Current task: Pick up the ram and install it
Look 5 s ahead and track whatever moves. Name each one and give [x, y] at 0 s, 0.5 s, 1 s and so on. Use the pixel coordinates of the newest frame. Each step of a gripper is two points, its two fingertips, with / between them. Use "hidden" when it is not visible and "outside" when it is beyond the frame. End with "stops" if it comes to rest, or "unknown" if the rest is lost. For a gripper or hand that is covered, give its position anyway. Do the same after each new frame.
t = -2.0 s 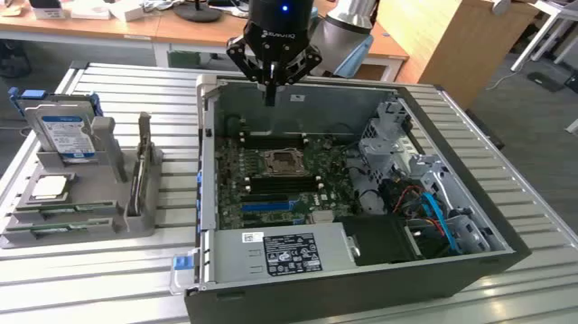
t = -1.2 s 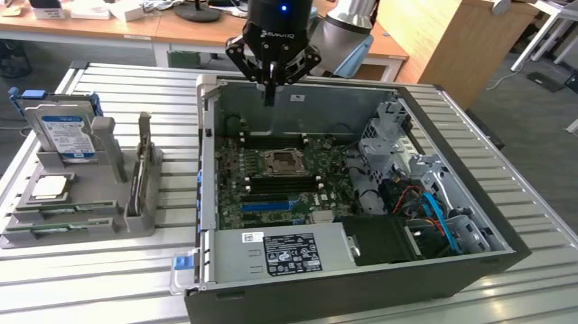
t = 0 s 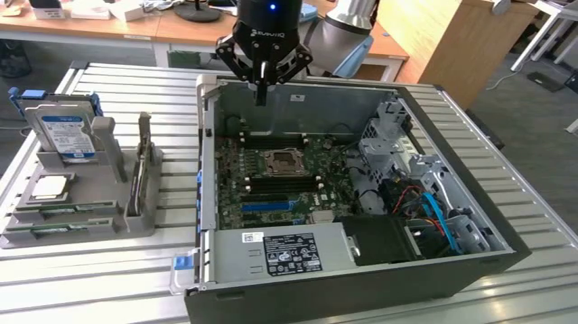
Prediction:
black two-finger gripper: [258, 104]/[264, 104] [255, 104]/[260, 104] [252, 104]/[257, 104] [248, 104]/[254, 104] [245, 104]/[250, 104] [241, 104]/[247, 104] [237, 104]/[243, 104] [233, 104]/[238, 104] [228, 104]/[233, 104] [223, 104]/[229, 104] [217, 103]/[222, 103]

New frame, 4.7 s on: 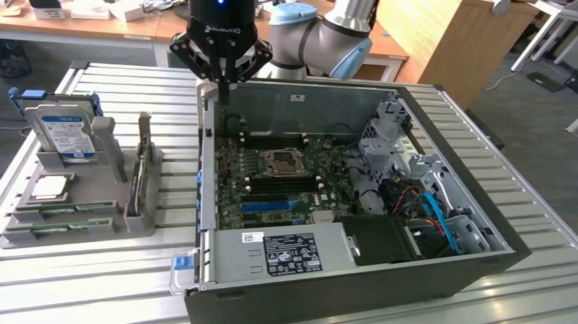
black two-finger gripper: [221, 103]/[227, 103] [214, 103]/[219, 103] [206, 103]/[211, 103] [198, 103]/[203, 103] [188, 103]/[194, 103] [179, 103]/[186, 103] [171, 103]/[177, 103] [162, 102]/[168, 102] [153, 102]/[160, 102] [144, 102]/[151, 102] [135, 102]/[143, 102]

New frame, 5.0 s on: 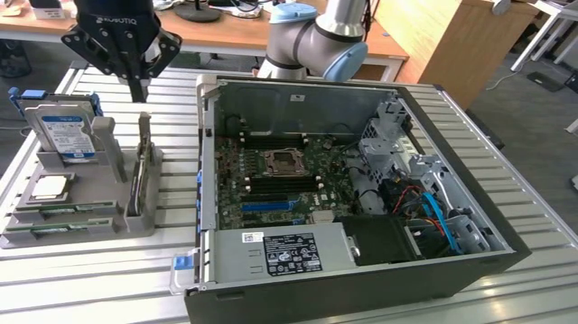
black two-finger gripper: [135, 102]/[143, 102] [127, 101]/[135, 101] [119, 101]/[126, 101] [111, 101]/[118, 101] [102, 101]/[110, 101] [94, 101]/[101, 101] [85, 101]/[92, 101] [76, 100]/[83, 100] [67, 100]/[75, 100] [59, 100]/[66, 100] [52, 100]/[60, 100]

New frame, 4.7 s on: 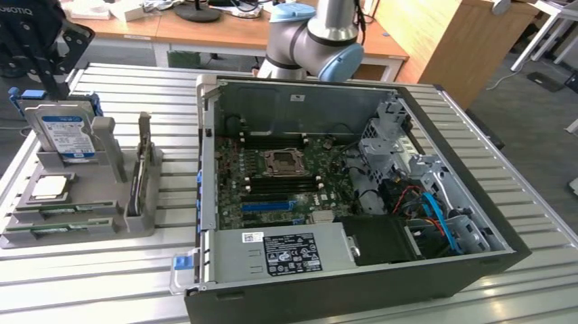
black two-finger gripper: [55, 100]/[62, 100] [51, 100]/[58, 100] [46, 99]/[53, 99] [42, 99]/[50, 99] [42, 99]/[49, 99] [40, 101]/[47, 101] [39, 103]/[46, 103] stops

